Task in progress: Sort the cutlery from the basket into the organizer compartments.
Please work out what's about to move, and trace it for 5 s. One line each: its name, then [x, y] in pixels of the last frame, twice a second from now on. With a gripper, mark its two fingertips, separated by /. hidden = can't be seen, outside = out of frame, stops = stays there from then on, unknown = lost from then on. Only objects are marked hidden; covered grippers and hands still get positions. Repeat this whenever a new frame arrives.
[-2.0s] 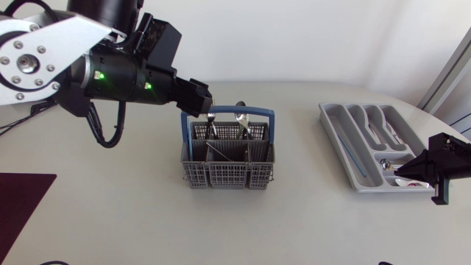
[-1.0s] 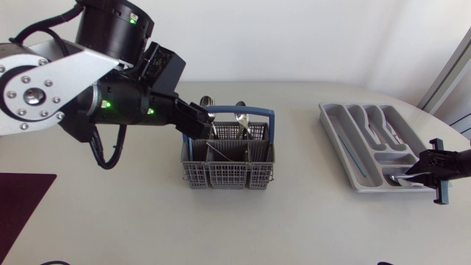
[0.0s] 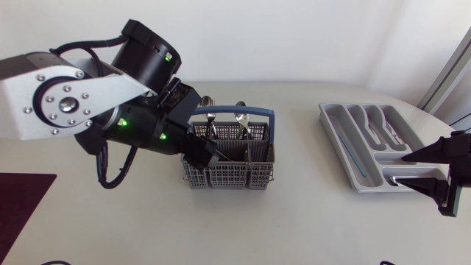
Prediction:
steel teaspoon: [224, 156] [224, 156] [224, 156] [225, 156] [225, 156] [226, 156] [230, 156] [233, 155] [235, 155] [236, 155] hidden
robot's left gripper: [195, 149]/[215, 162] [195, 147]/[214, 156] [199, 152]/[217, 160] [201, 146]/[220, 154] [205, 148]/[223, 155] [208, 150]/[224, 157] [207, 148]/[223, 155] [213, 143]/[228, 150] [217, 140]/[227, 144] [225, 141]/[231, 144] [237, 143]/[238, 143]
robot's right gripper: [393, 183]/[399, 161] [370, 194]/[376, 169] [357, 205]/[363, 178] [352, 206]/[358, 179] [348, 205]/[355, 178] [347, 207]/[353, 180] [345, 209]/[351, 181] [344, 208]/[350, 181] [343, 211]/[349, 183] stops

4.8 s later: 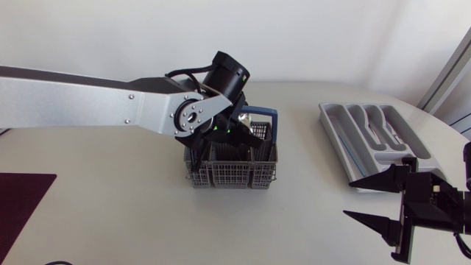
steel teaspoon: hidden hidden hidden hidden hidden [289, 150] [292, 155] [295, 158] [295, 158] [294, 146] [294, 142]
robot's left gripper: [234, 139]/[236, 140] [242, 139]/[242, 140] [246, 98]/[246, 98] [254, 114]/[254, 114] [277, 128]/[277, 128] [293, 143]/[293, 143] [304, 155]/[304, 155] [303, 159]/[303, 159] [305, 158]/[305, 158] [308, 147]/[308, 147] [306, 139]/[306, 139]
robot's right gripper: [341, 214]/[347, 186] [339, 217]/[346, 188] [336, 216]/[344, 188] [323, 192]/[330, 169] [309, 173]/[316, 166] [300, 149]/[308, 155] [294, 138]/[302, 147] [288, 147]/[296, 155] [284, 148]/[290, 155] [282, 135]/[288, 142] [279, 131]/[287, 139]

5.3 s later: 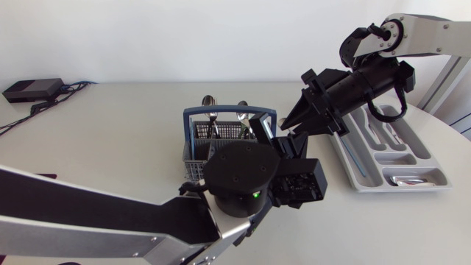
steel teaspoon: [294, 140] [295, 140] [295, 140] [296, 138] [300, 131] [304, 124] [324, 131] [365, 141] [397, 158] [417, 178] [417, 182]
robot's left gripper: [305, 138]/[305, 138] [305, 138]/[305, 138] [306, 139]/[306, 139] [307, 141]/[307, 141] [310, 127]/[317, 154] [301, 128]/[310, 166] [283, 125]/[295, 161] [258, 128]/[269, 160] [245, 130]/[255, 161] [237, 128]/[245, 161] [218, 138]/[224, 173]
robot's right gripper: [280, 131]/[288, 139] [281, 133]/[287, 139] [282, 133]/[286, 137] [282, 134]/[283, 135] [282, 133]/[282, 133] [294, 122]/[294, 122] [309, 131]/[309, 131] [355, 144]/[355, 144] [404, 160]/[404, 160] [417, 177]/[417, 177] [413, 188]/[413, 188]

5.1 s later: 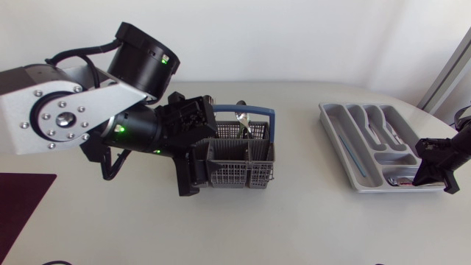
gray cutlery basket with blue handle: [228, 151] [228, 151] [228, 151] [228, 151] [228, 151] [230, 150] [238, 147] [243, 145] [243, 146] [245, 150] [246, 154]
robot's left gripper: [215, 140]/[221, 175] [196, 135]/[204, 170] [166, 127]/[178, 156] [164, 134]/[178, 159] [170, 142]/[183, 162] [171, 146]/[178, 155] [193, 163]/[194, 166] [190, 157]/[192, 160] [189, 125]/[191, 127] [204, 132]/[205, 133] [207, 165]/[208, 166]
robot's right gripper: [413, 187]/[413, 187] [424, 173]/[423, 153] [399, 162]/[404, 132] [327, 164]/[339, 129] [286, 189]/[298, 155] [266, 194]/[270, 182] [268, 168]/[268, 168] [284, 150]/[284, 150] [285, 153]/[285, 153] [287, 156]/[287, 156] [288, 144]/[288, 144]

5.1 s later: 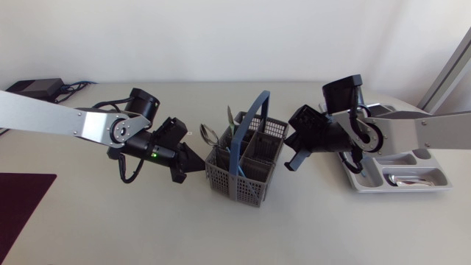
gray cutlery basket with blue handle: [247, 155] [237, 160] [235, 163] [236, 164] [236, 165] [236, 168] [234, 172] [235, 163] [237, 155] stops
large steel spoon: [235, 132] [210, 145] [206, 149] [206, 150] [206, 153] [206, 159] [210, 175] [217, 171] [220, 162] stops
robot's left gripper: [209, 172]/[209, 172] [210, 199]/[210, 200] [176, 169]/[176, 170] [185, 128]/[185, 128] [203, 132]/[203, 132] [195, 153]/[195, 153] [185, 175]/[185, 175] [191, 170]/[191, 170] [195, 163]/[195, 163] [186, 156]/[186, 156] [176, 159]/[176, 162]
robot's right gripper: [284, 144]/[284, 144] [265, 154]/[265, 154] [283, 172]/[283, 172] [272, 202]/[272, 202] [267, 195]/[267, 195] [284, 179]/[284, 179] [284, 162]/[284, 162] [278, 143]/[278, 143] [278, 133]/[278, 133] [286, 142]/[286, 142] [304, 150]/[307, 146]

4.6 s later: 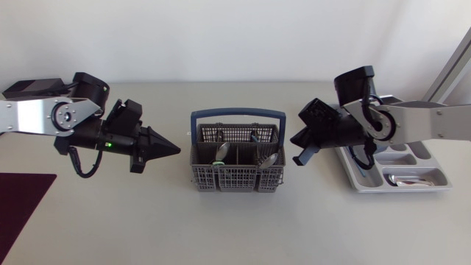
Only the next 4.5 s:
large steel spoon: [221, 161] [221, 161] [221, 161] [221, 161] [221, 161] [221, 160] [217, 151] [195, 124] [201, 111] [246, 136]
robot's left gripper: [181, 156]/[181, 156] [179, 160]/[180, 164] [209, 156]/[212, 165] [221, 151]/[225, 157] [220, 155]/[225, 160] [223, 157]/[228, 162] [222, 149]/[227, 155] [196, 119]/[196, 119] [195, 104]/[195, 104] [246, 143]/[246, 143]
robot's right gripper: [291, 142]/[291, 142] [306, 153]/[309, 149] [308, 162]/[315, 153] [309, 166]/[316, 156] [308, 168]/[316, 157] [307, 168]/[315, 157] [308, 173]/[316, 161] [308, 175]/[316, 163] [326, 162]/[337, 146] [327, 188]/[347, 150]

